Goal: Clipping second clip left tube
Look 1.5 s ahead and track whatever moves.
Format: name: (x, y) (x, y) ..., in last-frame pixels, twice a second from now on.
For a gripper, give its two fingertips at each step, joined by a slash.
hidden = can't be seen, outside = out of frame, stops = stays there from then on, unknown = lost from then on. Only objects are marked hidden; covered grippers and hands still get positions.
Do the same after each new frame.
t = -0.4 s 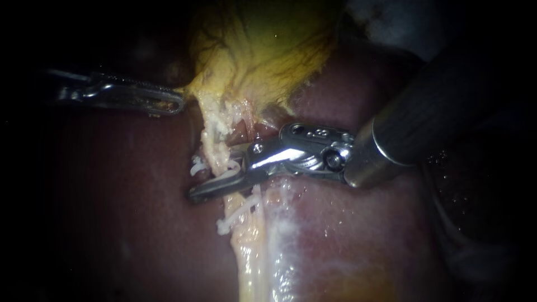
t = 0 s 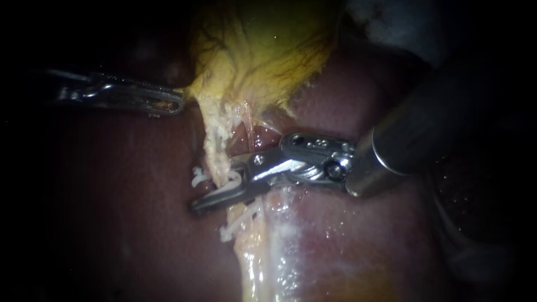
white plastic clip: (216, 184) (220, 211) (223, 222) (218, 225)
right gripper: (191, 208)/(194, 174) (200, 237)/(196, 202) (206, 249)/(198, 214) (198, 244)/(192, 226)

